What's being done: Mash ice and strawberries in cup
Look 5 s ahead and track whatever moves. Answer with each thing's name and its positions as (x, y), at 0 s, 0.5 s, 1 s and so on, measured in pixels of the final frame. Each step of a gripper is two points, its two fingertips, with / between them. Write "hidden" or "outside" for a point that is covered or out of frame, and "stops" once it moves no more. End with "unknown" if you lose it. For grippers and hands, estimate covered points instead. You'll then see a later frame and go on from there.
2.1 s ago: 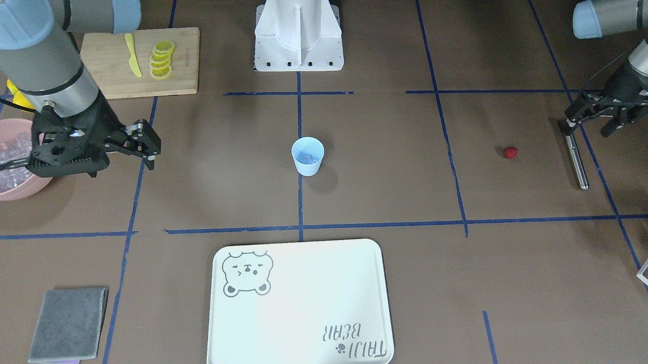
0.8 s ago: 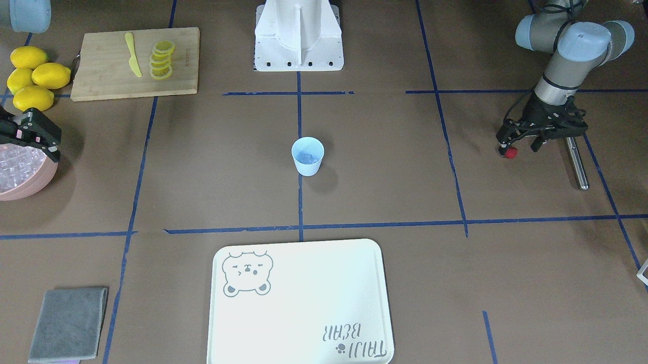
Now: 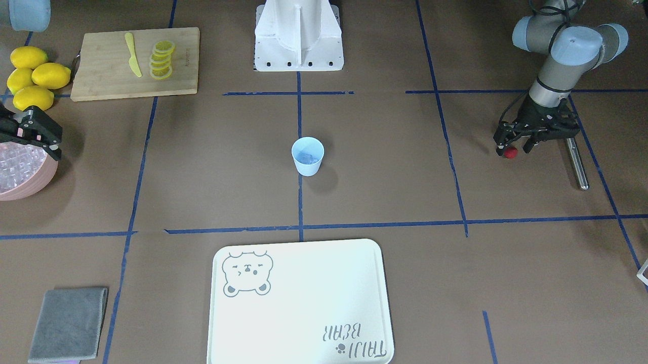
red strawberry: (510, 153) (510, 153) (510, 153) (510, 151) (499, 143) (451, 138) (375, 138) (318, 138) (315, 142) (312, 146) (310, 154)
robot's left gripper: (523, 153)/(498, 155) (520, 154)/(500, 155) (518, 154)/(500, 156) (515, 155)/(504, 156) (507, 145)/(496, 146) (455, 139)/(443, 141) (365, 130)/(352, 132) (319, 142)/(307, 145) (315, 148)/(303, 150) stops
robot's right gripper: (57, 157)/outside (59, 154)/(2, 164) (60, 152)/(4, 162) (61, 151)/(4, 161) (54, 142)/outside (7, 139)/outside outside outside outside stops

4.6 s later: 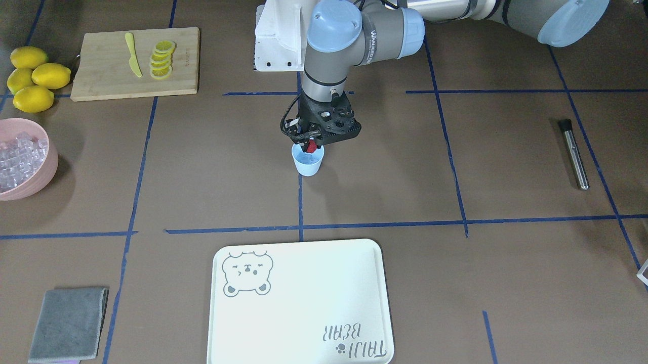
red strawberry: (311, 147) (310, 156) (309, 163) stops
robot's left gripper: (315, 147)/(303, 150) (320, 144)/(296, 150) (329, 143)/(293, 151) (368, 158)/(331, 164) (441, 177)/(402, 180) (543, 181)/(503, 179) (607, 163)/(568, 158) (618, 158)/(584, 158) (608, 166)/(575, 167) (600, 168)/(568, 169) (595, 168)/(564, 169)

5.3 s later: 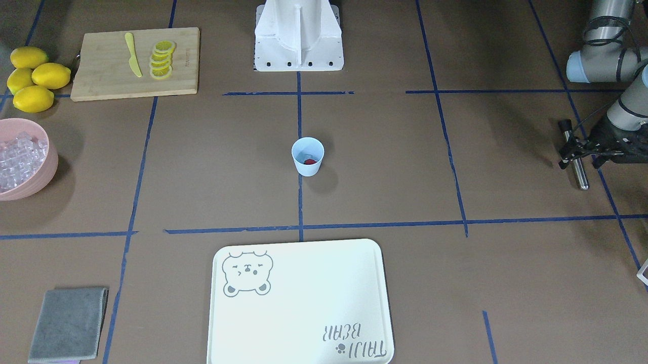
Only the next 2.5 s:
metal muddler with black tip: (575, 154) (572, 152) (570, 150) (562, 146) (548, 140) (534, 133)
robot's left gripper: (592, 168)/(561, 168) (588, 169)/(561, 169) (579, 169)/(566, 169) (576, 166)/(567, 164) (577, 161)/(565, 156) (544, 151)/(529, 144)

